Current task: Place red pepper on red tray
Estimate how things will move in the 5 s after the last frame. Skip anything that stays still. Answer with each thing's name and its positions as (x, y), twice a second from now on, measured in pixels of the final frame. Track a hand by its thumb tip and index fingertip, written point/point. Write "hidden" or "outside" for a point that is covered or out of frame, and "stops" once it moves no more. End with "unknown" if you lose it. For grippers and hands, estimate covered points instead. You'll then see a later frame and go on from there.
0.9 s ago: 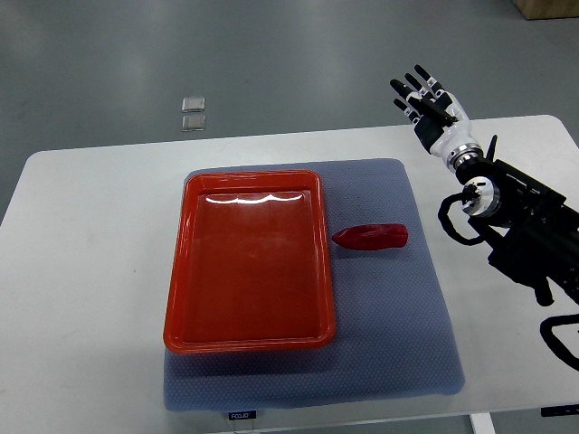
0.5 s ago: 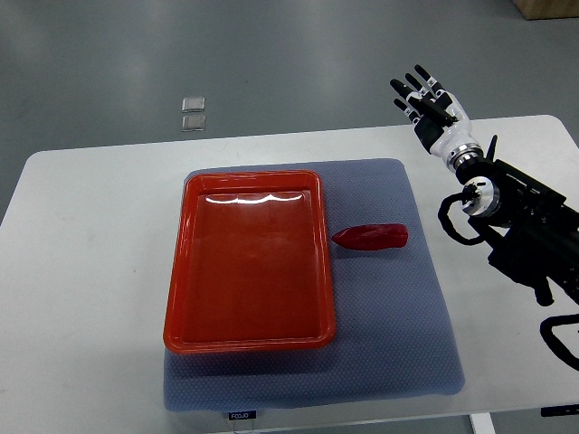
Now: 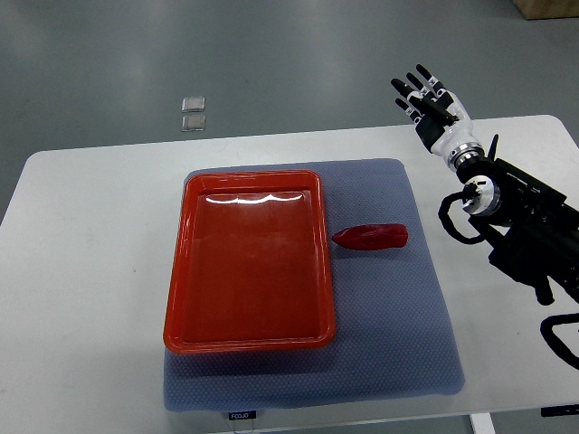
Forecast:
red pepper: (371, 237) (371, 237) (371, 237) (371, 237) (371, 237) (371, 237) (371, 237) (371, 237) (374, 236) (364, 211) (324, 186)
black and white robot hand: (413, 99)/(419, 66) (411, 100)/(416, 67) (379, 123)/(381, 80) (348, 147)/(347, 93) (379, 194)/(354, 146) (380, 243)/(341, 199) (386, 250)/(351, 205) (386, 252)/(356, 221) (390, 244)/(364, 222) (379, 215)/(358, 197) (340, 191)/(319, 172)

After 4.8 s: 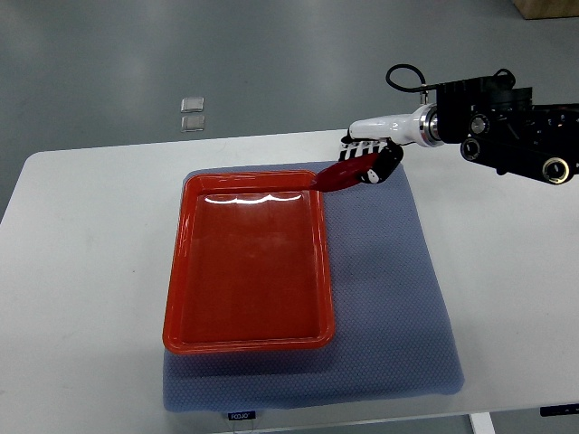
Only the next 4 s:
red pepper: (346, 173) (291, 206) (236, 240) (228, 249) (232, 251) stops
black and white robot hand: (361, 178)/(341, 158) (308, 211)/(286, 192) (255, 245)/(231, 225) (247, 234)/(223, 196) (252, 212)/(226, 151) (337, 141)/(323, 97) (422, 71)/(420, 43) (433, 94)/(433, 73) (425, 111)/(428, 84)

